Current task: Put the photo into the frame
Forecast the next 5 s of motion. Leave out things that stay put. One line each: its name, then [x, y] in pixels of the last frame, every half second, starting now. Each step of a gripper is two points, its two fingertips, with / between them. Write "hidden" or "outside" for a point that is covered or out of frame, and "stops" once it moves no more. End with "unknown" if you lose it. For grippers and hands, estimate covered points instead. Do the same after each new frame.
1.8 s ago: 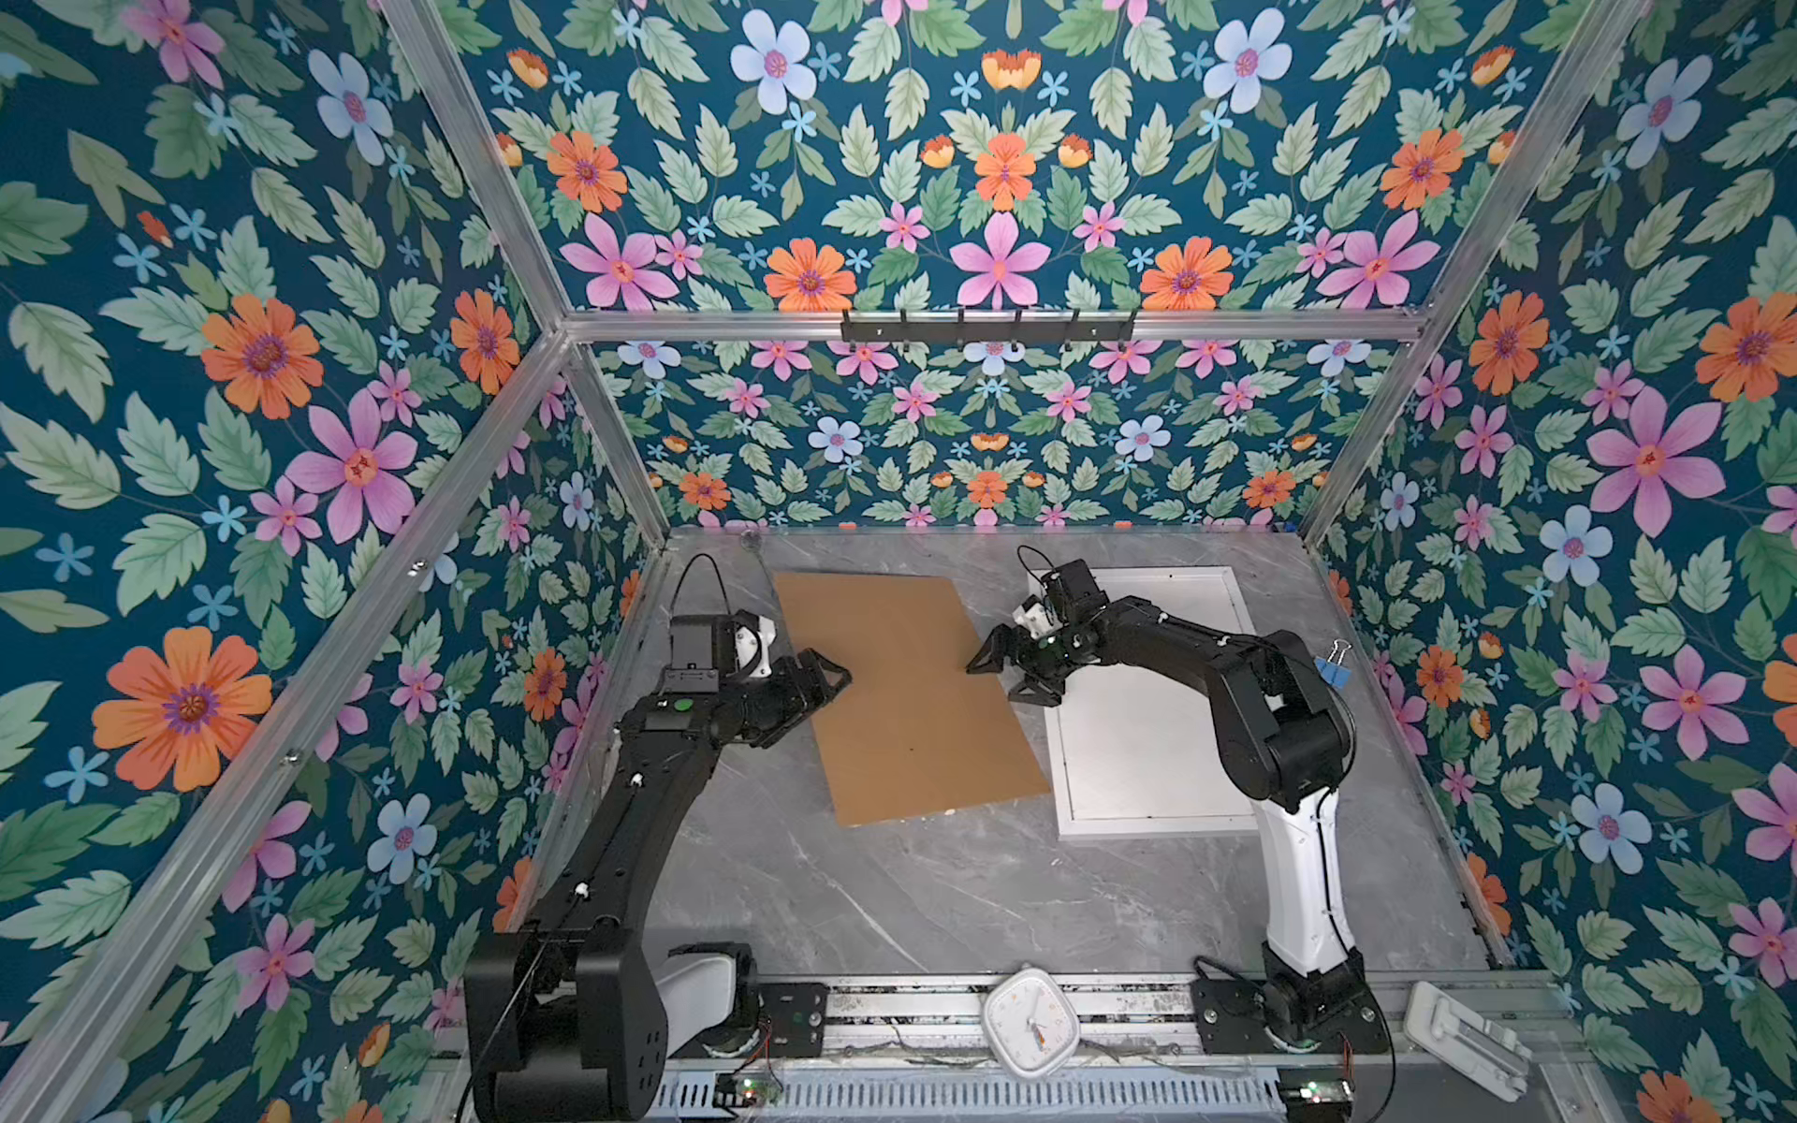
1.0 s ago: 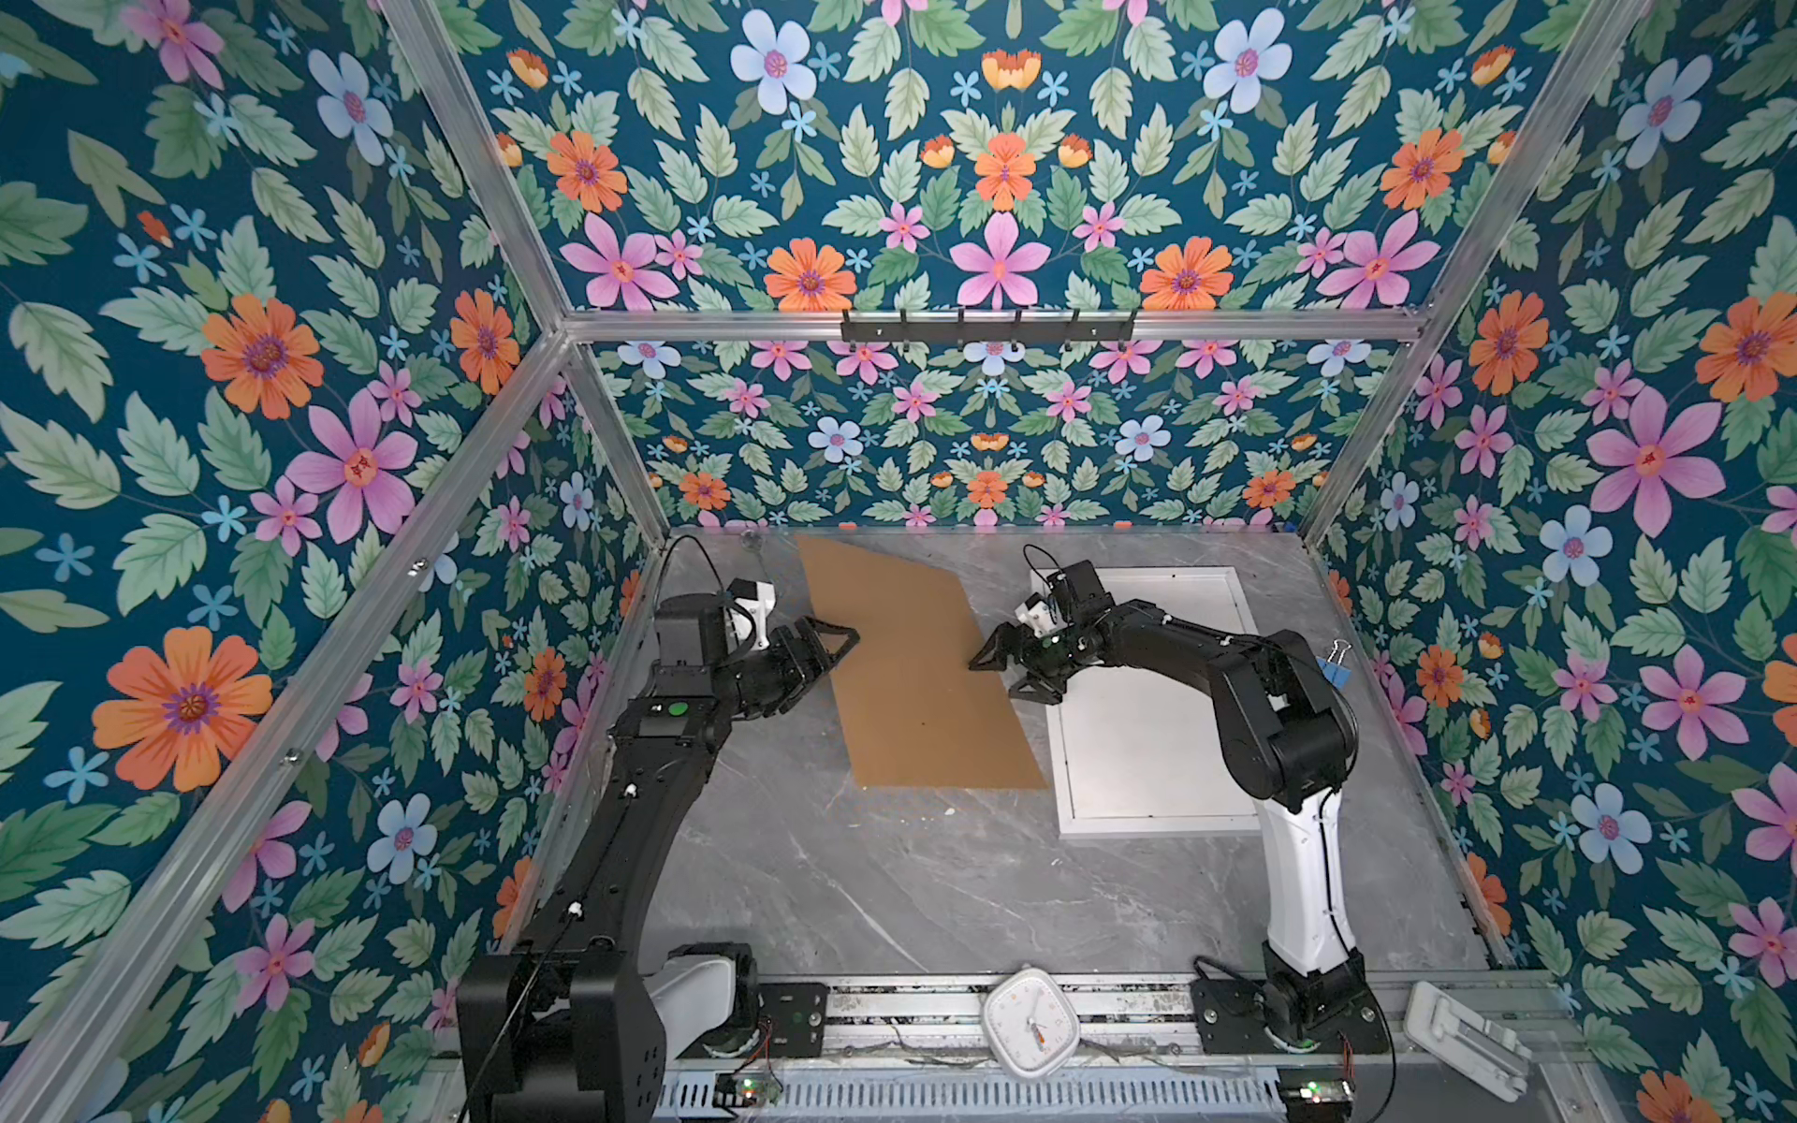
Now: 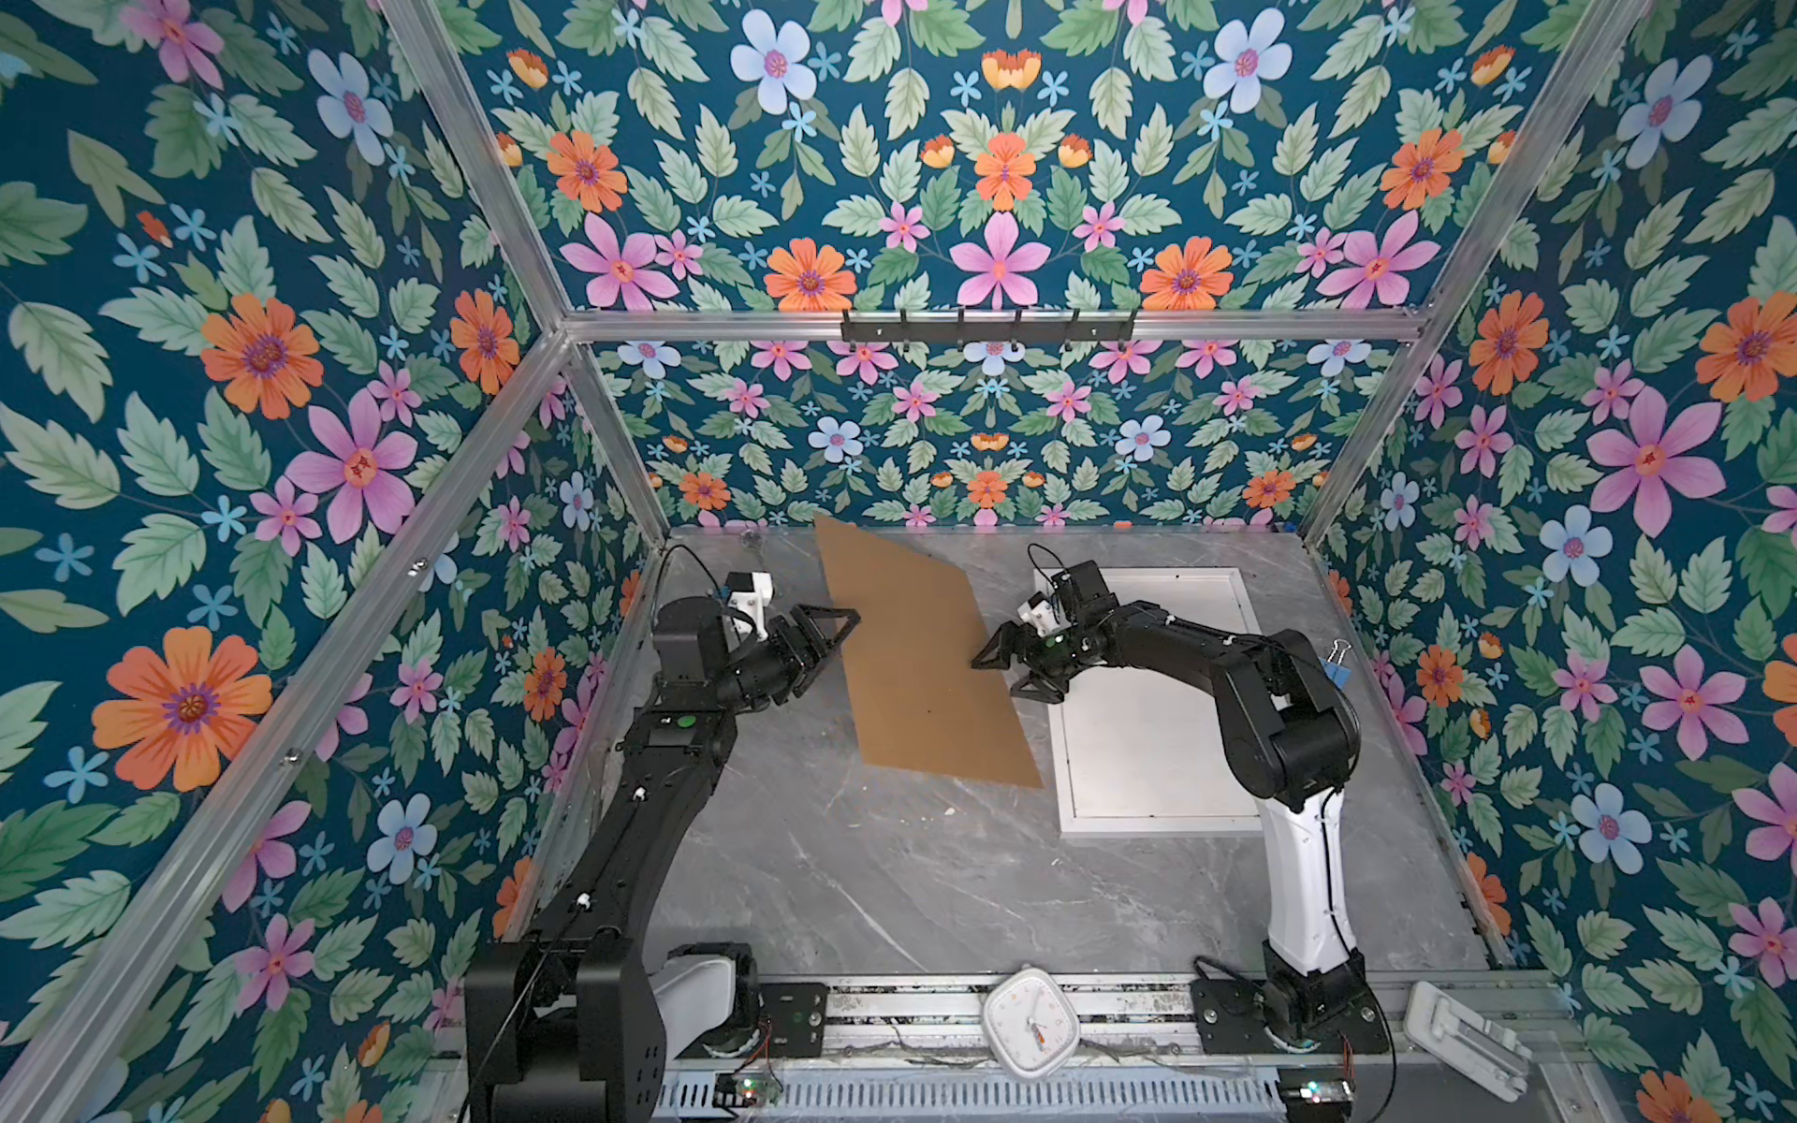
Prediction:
brown backing board: [921, 663] [924, 663] [913, 665] [910, 666] [909, 660] [938, 634] [1011, 632] [1047, 623] [1070, 612] [1134, 611] [1197, 609]
robot's left gripper: [843, 644]/[861, 616] [844, 643]/[860, 617] [857, 663]/[869, 634] [851, 663]/[859, 651] [844, 663]/[844, 662] [857, 636]/[857, 636] [914, 636]/[914, 636] [952, 626]/[952, 626] [960, 629]/[961, 624] [966, 663]/[986, 643] [1011, 711]/[1041, 702]
robot's right gripper: [975, 665]/[1010, 692] [979, 663]/[1013, 690] [975, 666]/[1007, 694] [975, 664]/[1005, 693] [977, 650]/[1006, 681] [1018, 638]/[1049, 669] [1111, 656]/[1134, 693] [1138, 648]/[1143, 679] [1165, 648]/[1165, 651] [1216, 638]/[1216, 640] [1269, 634]/[1270, 636]

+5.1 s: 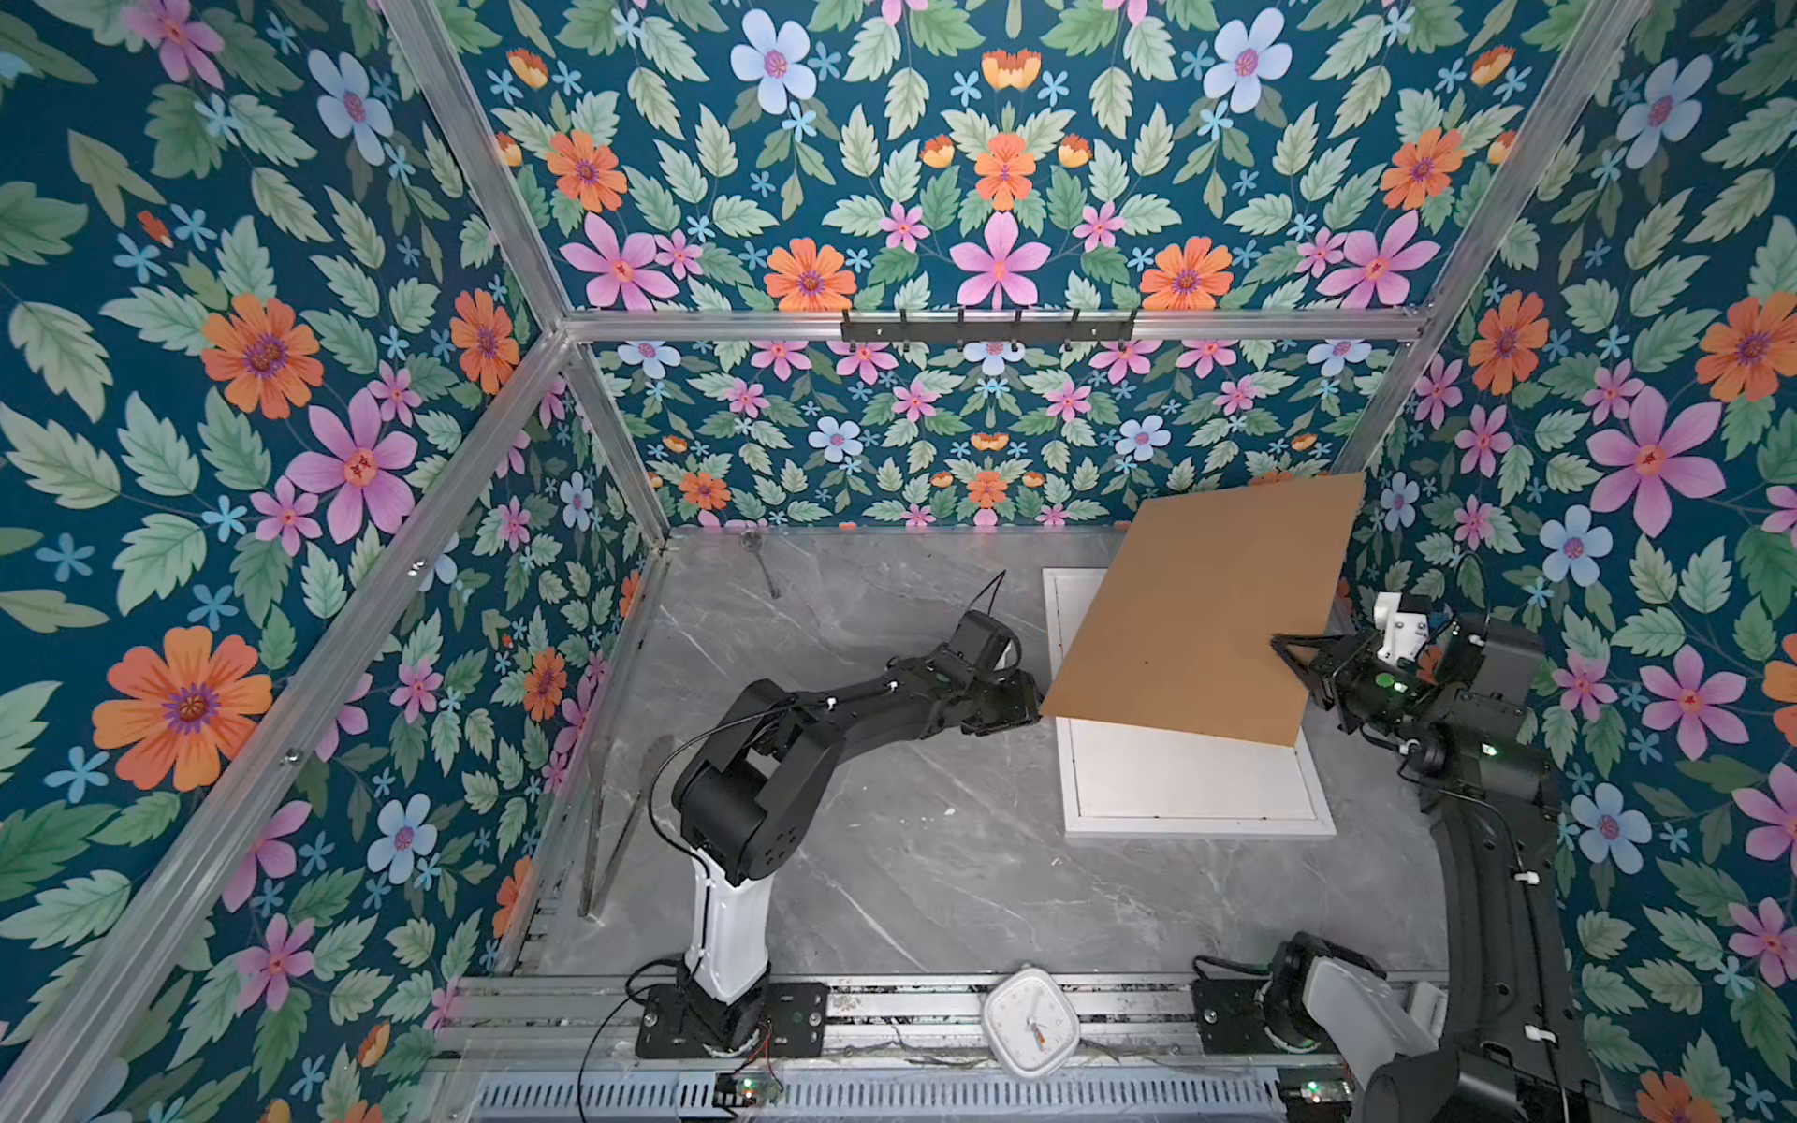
brown backing board: [1210, 609] [1252, 623] [1253, 630] [1216, 637] [1178, 643] [1145, 648] [1105, 663] [1074, 677] [1061, 682] [1051, 686] [1043, 689]
white picture frame: [1171, 696] [1171, 696] [1165, 698] [1137, 704] [1109, 711] [1080, 716] [1059, 713] stops
robot's left gripper: [1017, 714]/[1046, 707] [1039, 722]/[1067, 717] [1039, 722]/[1065, 718] [1048, 720]/[1064, 718] [1012, 732]/[1022, 730] [956, 748]/[966, 746] [933, 742]/[943, 741] [919, 746]/[936, 744] stops
robot's right gripper: [1276, 637]/[1276, 639] [1310, 653]/[1311, 655] [1313, 660]/[1315, 662] [1310, 664]/[1311, 666] [1279, 668]/[1280, 670] [1216, 674]/[1217, 676] [1169, 697]/[1170, 698] [1150, 686]/[1151, 687] [1133, 694]/[1134, 695] [1124, 700]/[1124, 701] [1120, 716]/[1123, 719]

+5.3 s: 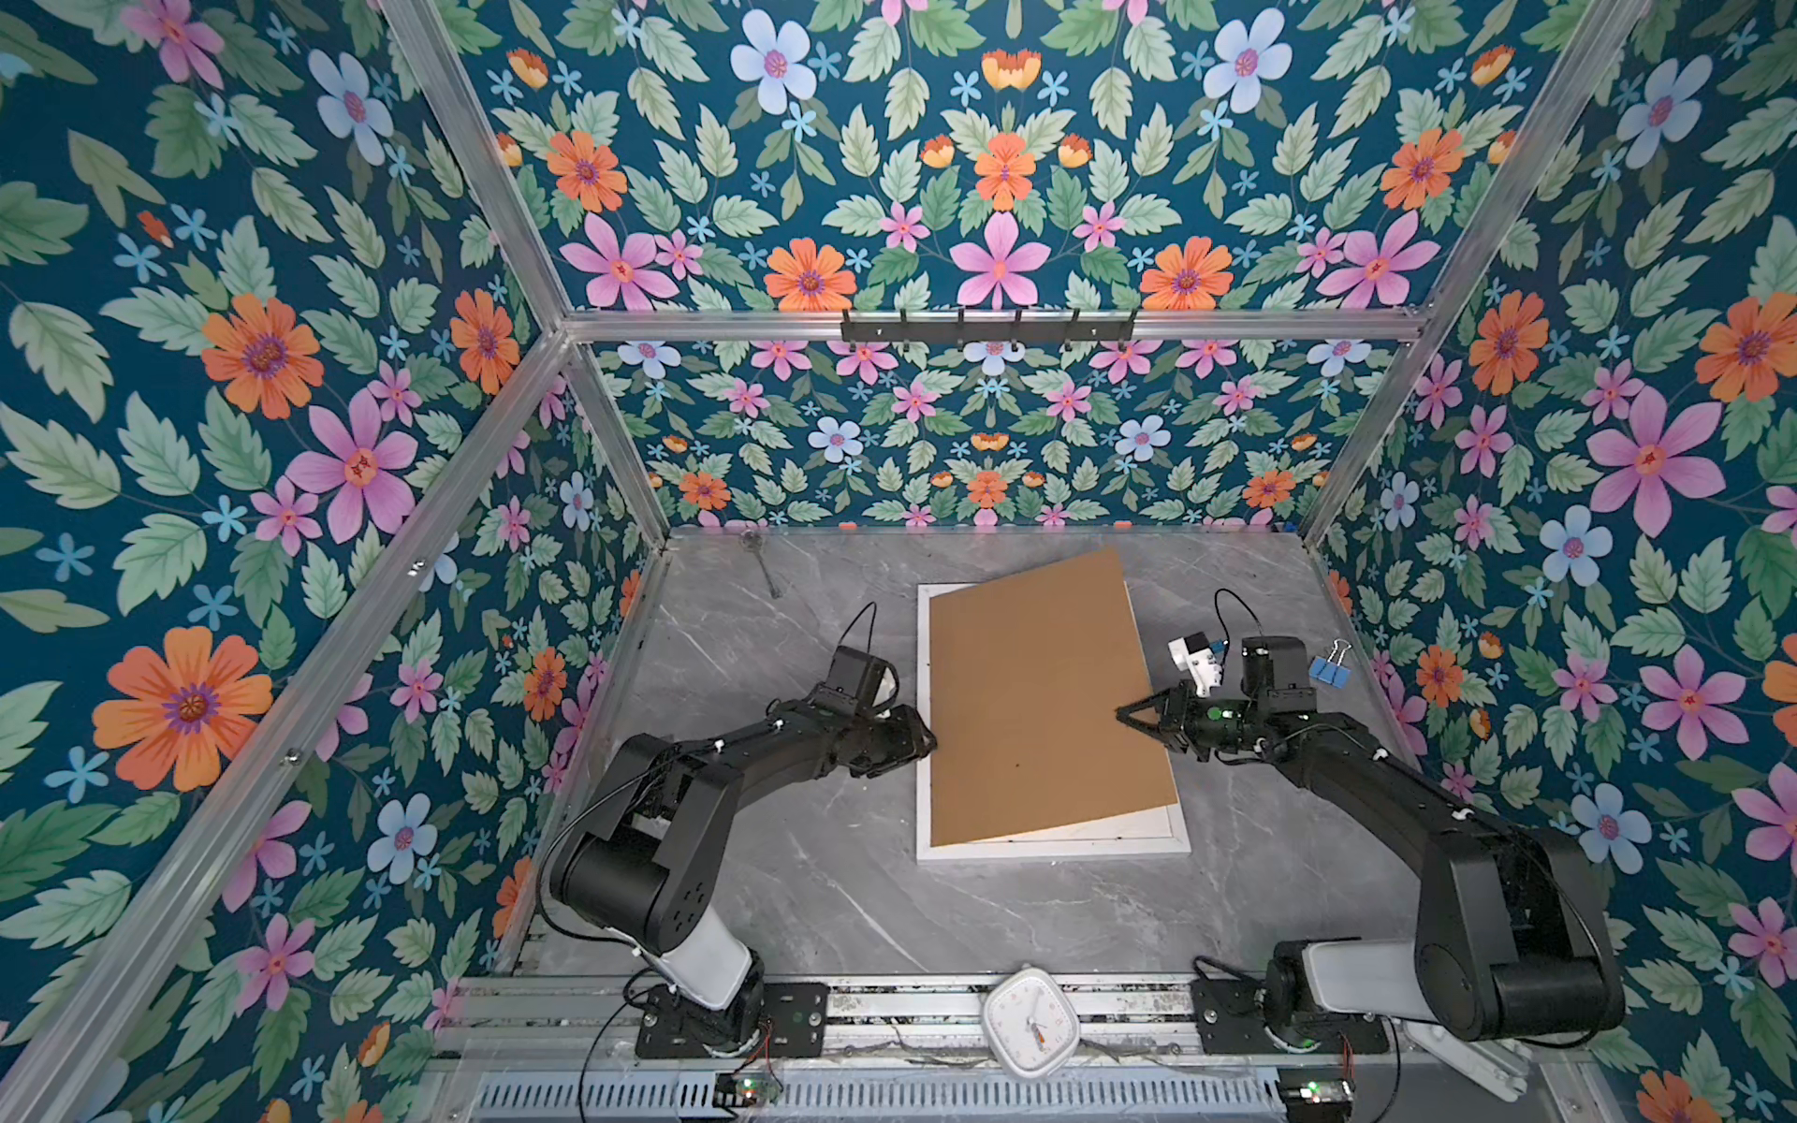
robot's right gripper: [1119, 715]/[1120, 717] [1117, 709]/[1118, 711] [1114, 700]/[1115, 702] [1117, 700]/[1132, 713] [1114, 712]/[1136, 730] [1120, 717]/[1148, 734] [1124, 710]/[1157, 731] [1126, 709]/[1176, 737] [1136, 723]/[1188, 756] [1136, 716]/[1187, 747] [1103, 745]/[1154, 767]

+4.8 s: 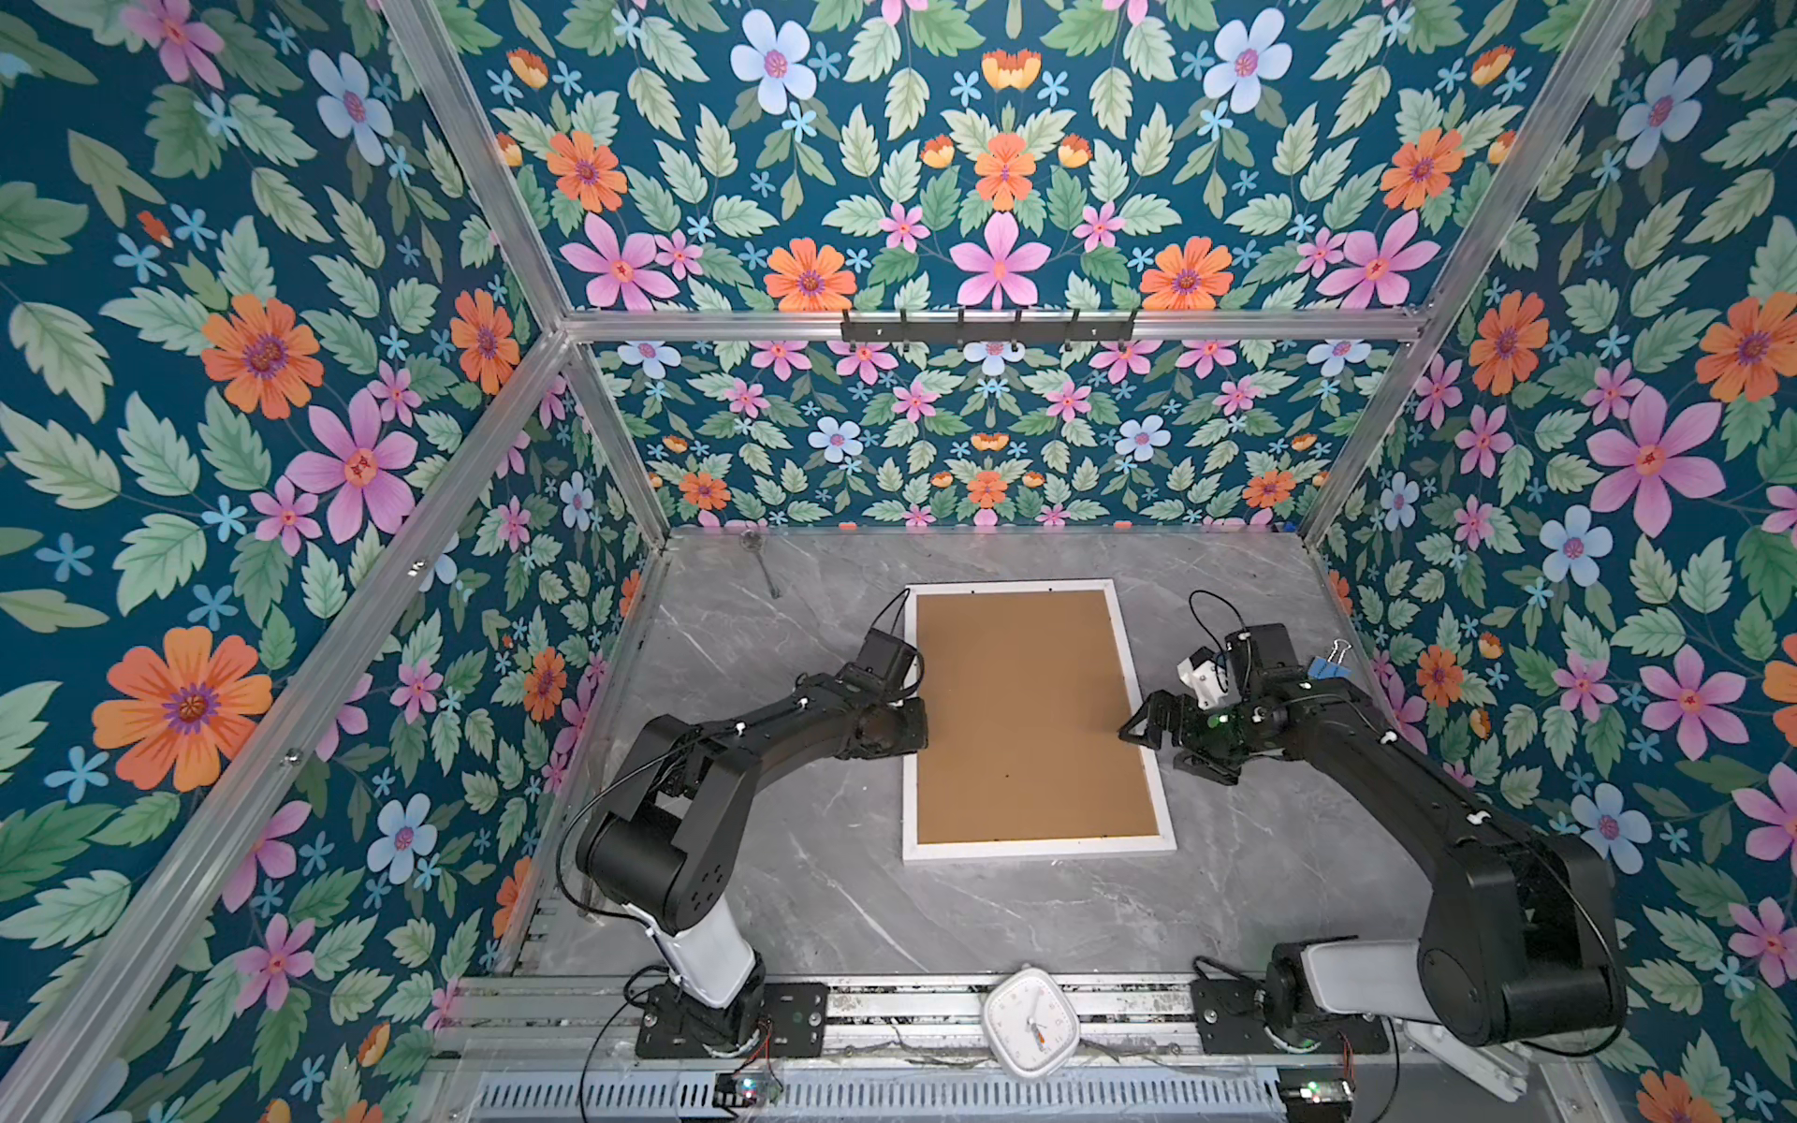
robot's right gripper: [1120, 734]/[1170, 762] [1095, 752]/[1148, 772] [1091, 753]/[1143, 772] [1083, 756]/[1135, 772] [1085, 736]/[1138, 750] [1082, 695]/[1134, 712] [1080, 671]/[1127, 692] [1077, 658]/[1123, 678] [1074, 663]/[1119, 681] [1076, 654]/[1121, 673] [1078, 616]/[1121, 636]

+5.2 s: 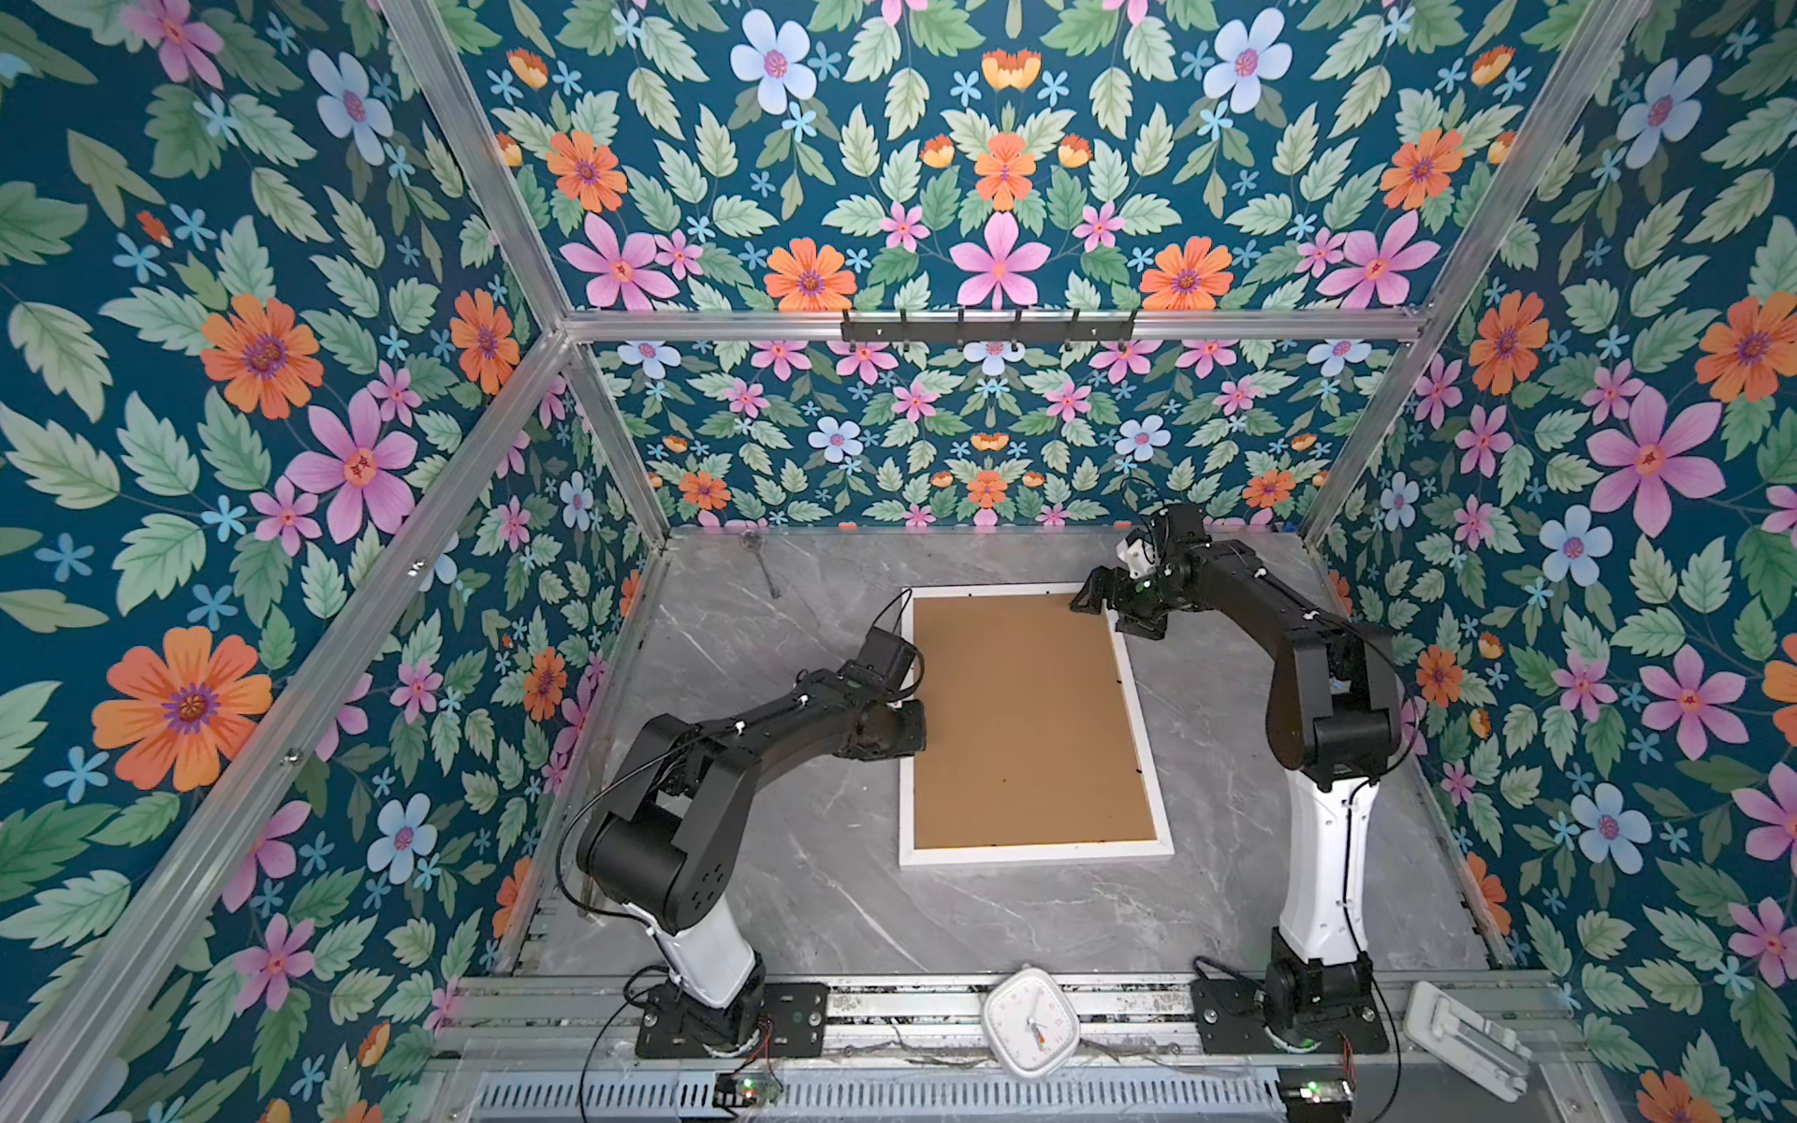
robot's left gripper: [903, 746]/[912, 745] [904, 746]/[913, 745] [905, 747]/[914, 746] [906, 747]/[914, 746] [905, 746]/[914, 745] [895, 748]/[919, 746] [893, 756]/[921, 753] [894, 789]/[929, 783] [903, 790]/[937, 781] [909, 793]/[942, 784] [918, 790]/[949, 782]
robot's right gripper: [1076, 605]/[1118, 624] [1071, 598]/[1112, 617] [1071, 602]/[1111, 620] [1066, 607]/[1106, 625] [1077, 600]/[1121, 617] [1115, 684]/[1163, 706] [1127, 771]/[1169, 787] [1138, 795]/[1170, 808] stops

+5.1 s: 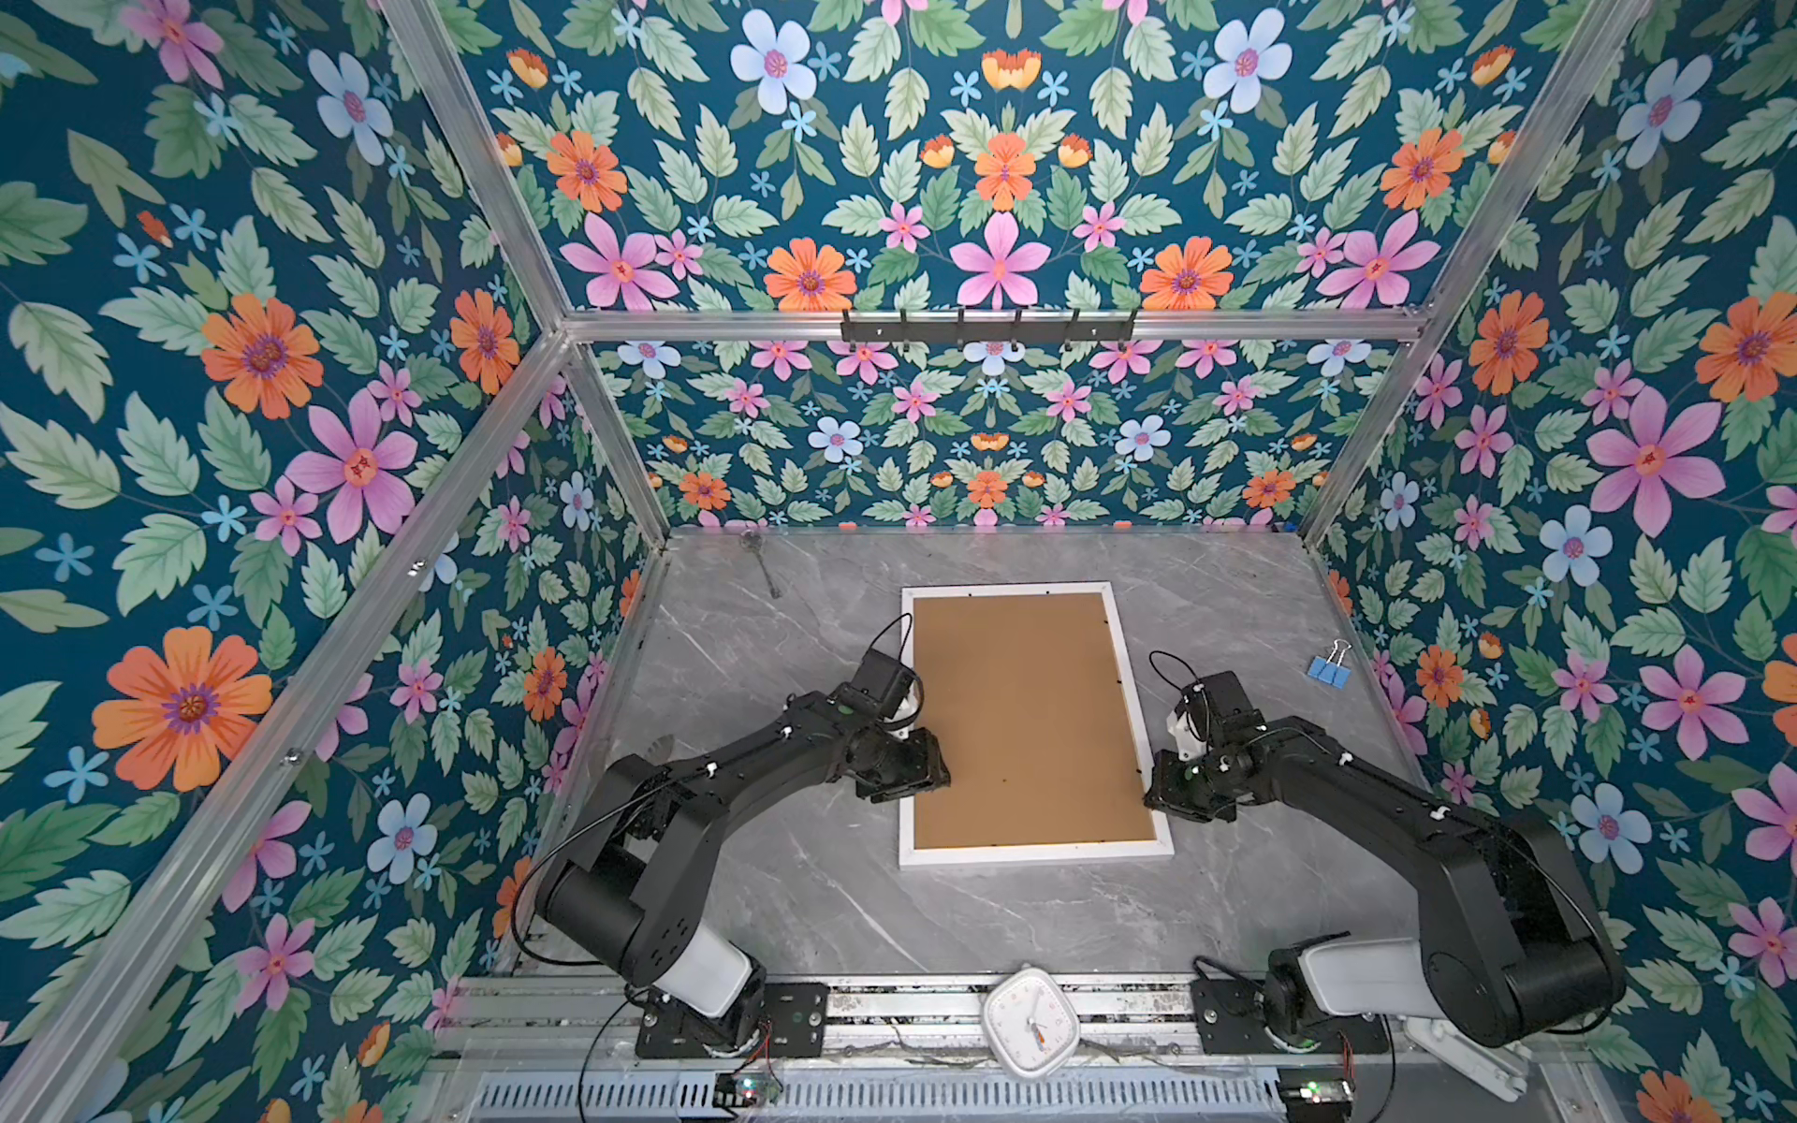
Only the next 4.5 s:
robot's left gripper: [919, 791]/[951, 783] [922, 789]/[954, 782] [908, 752]/[941, 745] [895, 707]/[927, 701] [906, 697]/[937, 689] [912, 702]/[942, 693] [915, 701]/[944, 693] [919, 702]/[946, 695] [919, 697]/[947, 690] [894, 723]/[920, 718]

